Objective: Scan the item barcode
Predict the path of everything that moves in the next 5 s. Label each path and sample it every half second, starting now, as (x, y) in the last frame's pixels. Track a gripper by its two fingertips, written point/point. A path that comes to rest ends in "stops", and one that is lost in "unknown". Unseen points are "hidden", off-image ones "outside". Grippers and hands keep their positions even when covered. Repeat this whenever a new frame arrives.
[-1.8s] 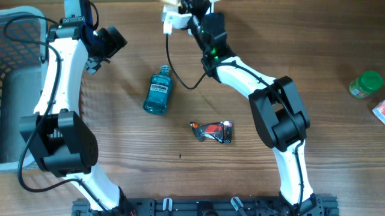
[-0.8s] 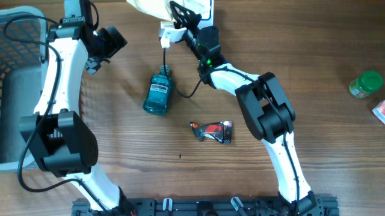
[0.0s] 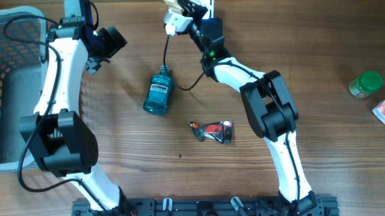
white plastic pouch: (178, 2) (179, 3) (172, 5) (167, 6) (167, 3) hidden hidden hidden hidden (367, 110) (357, 109)
robot's right gripper: outside (172, 2)/outside (167, 4)/outside (170, 6)/(172, 2) (171, 6)/(172, 2) outside outside outside (337, 46)/(343, 49) (383, 98)/outside (366, 81)/outside

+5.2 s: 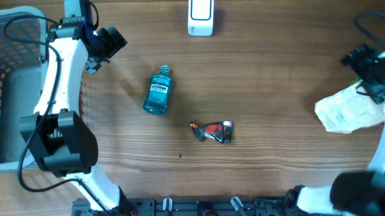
white plastic pouch: (354, 108) (354, 117) (354, 126) (354, 131) stops
robot's left gripper: (102, 64)/(123, 44) (101, 60)/(123, 40) (101, 56)/(122, 37) (100, 50)/(121, 30) (145, 67)/(173, 65) (171, 69)/(191, 92) (187, 90)/(196, 115) (194, 112)/(202, 136) (203, 114)/(211, 137) (203, 122)/(206, 132) (205, 116)/(205, 118)
robot's right gripper: (342, 62)/(366, 89) (239, 90)/(272, 93) (218, 117)/(243, 100) (218, 131)/(238, 112) (225, 101)/(256, 91) (283, 69)/(320, 73) (269, 74)/(302, 77) (307, 73)/(333, 84) (303, 73)/(328, 83) stops

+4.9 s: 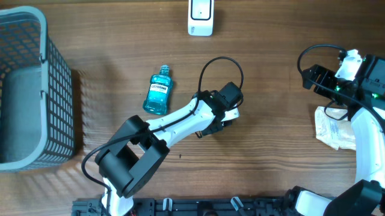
black and red packet: hidden hidden (212, 86) (180, 27) (171, 23) (173, 23) (173, 23) (173, 9) hidden hidden hidden
robot's left gripper: (205, 118)/(206, 120) (206, 113)/(206, 113) (200, 91)/(200, 91) (178, 41)/(179, 41) (175, 35)/(175, 36) (176, 36)/(176, 36) (176, 36)/(176, 36) (171, 19)/(171, 19) (157, 4)/(157, 4) (171, 8)/(171, 8) outside
robot's right gripper: (303, 73)/(328, 84) (303, 73)/(328, 83) (303, 73)/(328, 84) (302, 76)/(326, 87) (298, 83)/(322, 95) (298, 84)/(323, 96) (298, 86)/(322, 97) (298, 86)/(323, 98) (299, 84)/(324, 95) (301, 78)/(326, 89) (298, 78)/(319, 92)

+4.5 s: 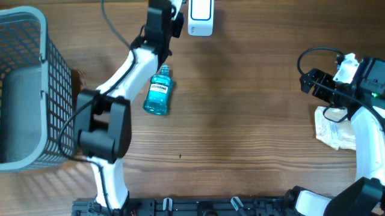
black and red packet: hidden hidden hidden hidden hidden hidden (254, 49) (272, 73) (288, 95) stops
robot's left gripper: (171, 8)/(171, 8) outside (182, 16)/(182, 16) (182, 20)/(182, 20) (183, 21)/(183, 21) (187, 30)/(187, 30) (246, 57)/(246, 57) (273, 81)/(273, 81) (255, 82)/(271, 99) (206, 21)/(233, 39) (133, 25)/(162, 36)
robot's right gripper: (301, 78)/(326, 89) (298, 78)/(319, 92) (289, 78)/(309, 91) (268, 77)/(289, 88) (265, 90)/(286, 103) (280, 65)/(303, 75) (321, 100)/(352, 108) (315, 111)/(345, 120) (313, 113)/(344, 121) (310, 109)/(331, 125) (298, 82)/(303, 107)

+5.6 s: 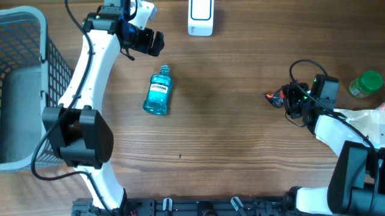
black and red packet: (286, 95) (285, 94) (303, 96) (330, 112) (355, 134) stops
robot's left gripper: (136, 36)/(162, 45) (137, 34)/(163, 43) (138, 38)/(164, 46) (148, 29)/(173, 38) (156, 45)/(179, 53) (114, 23)/(147, 24) (90, 30)/(123, 23) (62, 20)/(98, 8) (40, 19)/(77, 3) stops
robot's right gripper: (283, 88)/(285, 96) (283, 90)/(284, 97) (283, 89)/(283, 90) (343, 118)/(343, 119) (356, 113)/(358, 143) (291, 77)/(308, 100) (191, 67)/(216, 78) (165, 60)/(191, 69) (157, 56)/(182, 66) (155, 64)/(173, 71) (159, 70)/(168, 72)

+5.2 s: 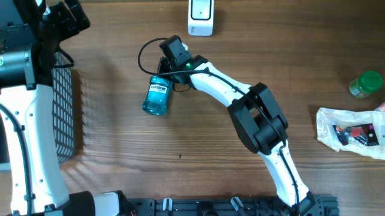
blue Listerine bottle: (158, 92) (176, 91) (204, 90) (209, 78) (207, 64) (205, 65) (209, 63) (209, 70) (203, 78) (202, 96) (202, 115)
robot's left gripper: (41, 21)/(78, 5) (41, 22)/(78, 6) (42, 22)/(78, 6) (42, 21)/(78, 6) (42, 21)/(78, 6) (42, 21)/(78, 6) (42, 21)/(78, 6) (42, 21)/(78, 6) (42, 22)/(78, 6) (44, 26)/(80, 11) (45, 29)/(81, 13)
robot's right gripper: (160, 70)/(167, 72) (176, 70)/(183, 73) (209, 69)/(216, 71) (208, 51)/(216, 51) (208, 44)/(217, 45) (205, 50)/(214, 51) (211, 45)/(220, 45) (206, 61)/(214, 57) (200, 69)/(204, 61) (203, 92)/(201, 83) (205, 110)/(201, 102)

